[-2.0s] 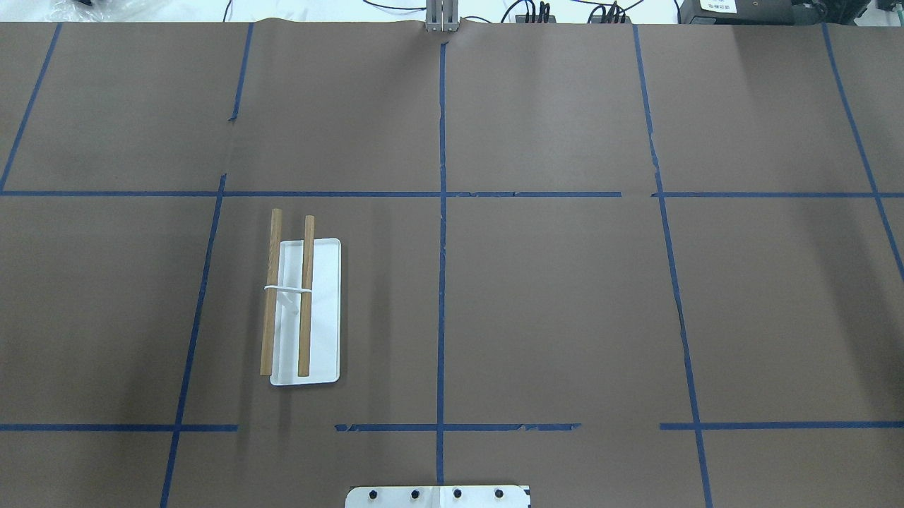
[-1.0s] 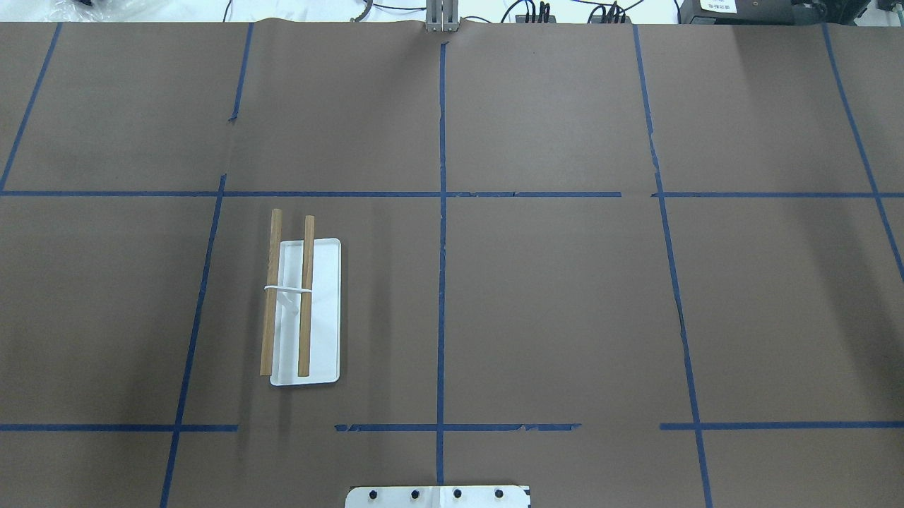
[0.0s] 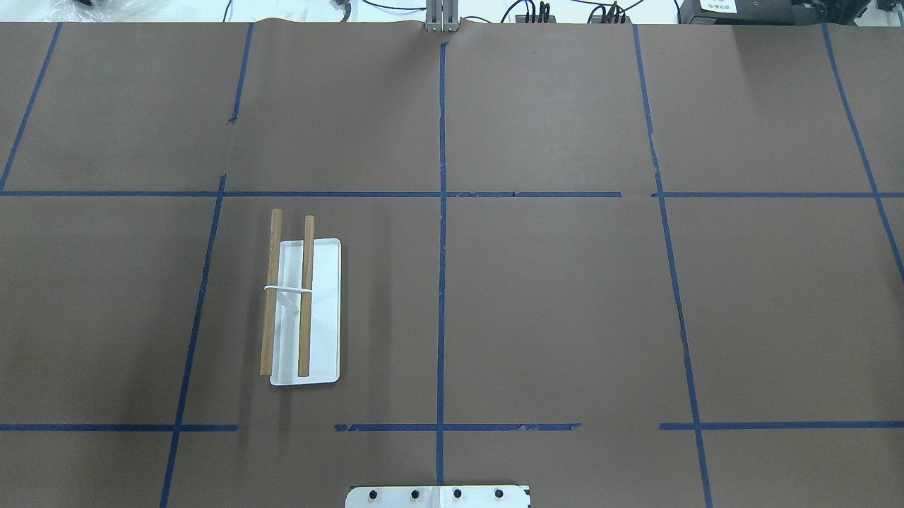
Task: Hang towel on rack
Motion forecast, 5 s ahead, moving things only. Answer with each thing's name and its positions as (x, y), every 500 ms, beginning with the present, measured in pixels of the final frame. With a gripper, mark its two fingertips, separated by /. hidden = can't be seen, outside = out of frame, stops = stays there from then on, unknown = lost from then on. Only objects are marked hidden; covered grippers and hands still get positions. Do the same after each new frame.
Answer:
purple towel: hidden hidden hidden hidden hidden hidden hidden hidden hidden (896, 178) (844, 113)
robot's right gripper: outside outside outside outside outside outside outside outside outside outside (885, 85)/(889, 83)

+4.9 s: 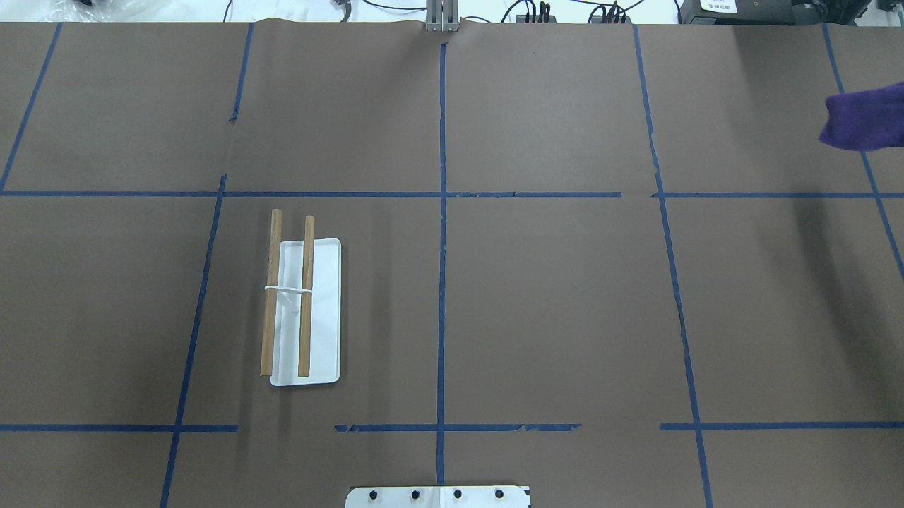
purple towel: (874, 119) (741, 96) (628, 106) (548, 147) (494, 190) (457, 215) (448, 219) (445, 222) (450, 223) stops
robot's left gripper: outside outside (14, 85)/(60, 87) (187, 102)/(228, 77) (278, 137)/(320, 99) (334, 177)/(376, 127) (381, 212)/(424, 160) (410, 237)/(455, 185) (429, 245)/(476, 192) (436, 245)/(482, 193) (458, 231)/(475, 213)
robot's right gripper: outside (762, 54)/(766, 53) (629, 80)/(633, 78) (573, 116)/(578, 114) (509, 180)/(513, 176) (482, 194)/(486, 190) (474, 199)/(477, 195) stops

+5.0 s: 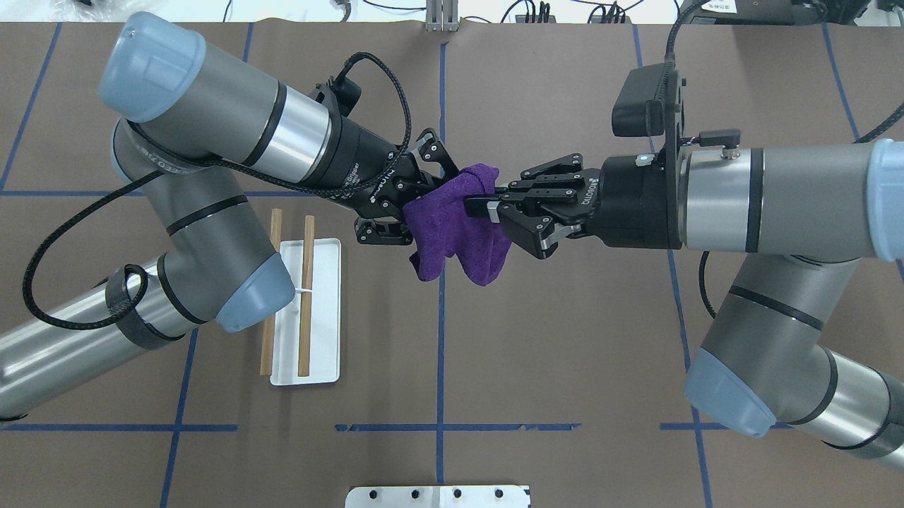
purple towel: (458, 223) (458, 223) (456, 222) (445, 241) (444, 243) (450, 189) (445, 154) (431, 194) (416, 240) (380, 258) (329, 283)
robot's left gripper: (460, 229)/(473, 214) (464, 221)/(465, 220) (463, 220)/(464, 219) (461, 217)/(462, 216) (462, 213)/(463, 212) (464, 157)/(465, 155) (455, 120)/(456, 119) (433, 140)/(434, 139) (413, 191)/(414, 190) (366, 218)/(366, 217) (307, 237)/(308, 235)
robot's right gripper: (471, 200)/(474, 195) (471, 200)/(476, 194) (468, 226)/(495, 191) (545, 240)/(566, 196) (689, 150)/(710, 125) (776, 63)/(819, 54) (826, 80)/(885, 71) (898, 128)/outside outside outside outside

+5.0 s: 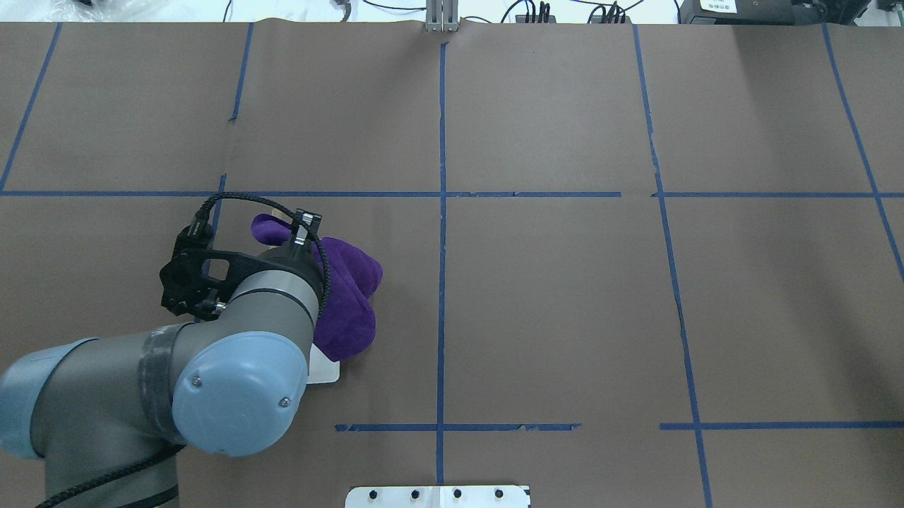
purple towel: (325, 285) (287, 293) (283, 294) (292, 299) (298, 299) stops
robot's left gripper: (302, 238)/(303, 236) (222, 248)/(222, 247) (190, 256)/(190, 255) (183, 285)/(202, 256) (166, 278)/(216, 234) (140, 231)/(204, 204) (79, 172)/(151, 165) outside/(43, 127) outside outside outside

